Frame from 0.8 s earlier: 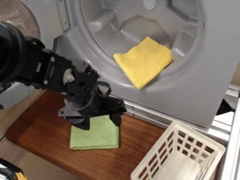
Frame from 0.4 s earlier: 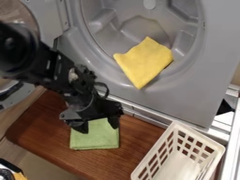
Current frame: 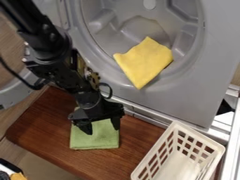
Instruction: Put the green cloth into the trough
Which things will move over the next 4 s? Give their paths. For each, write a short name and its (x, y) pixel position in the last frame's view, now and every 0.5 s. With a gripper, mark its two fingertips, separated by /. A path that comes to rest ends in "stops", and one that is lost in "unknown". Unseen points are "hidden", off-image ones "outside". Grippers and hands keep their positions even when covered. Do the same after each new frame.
green cloth: (95, 128) (96, 128) (95, 132) (100, 128) (123, 126) (167, 148) (188, 167) (179, 169) (180, 167)
black robot gripper: (90, 134)/(117, 129) (91, 138)/(116, 135) (95, 141)/(111, 139) (99, 134)/(110, 132) (117, 129)/(128, 127) (159, 152)/(171, 152) (178, 173)/(192, 175) (162, 176)/(186, 179) (156, 173)/(192, 178)

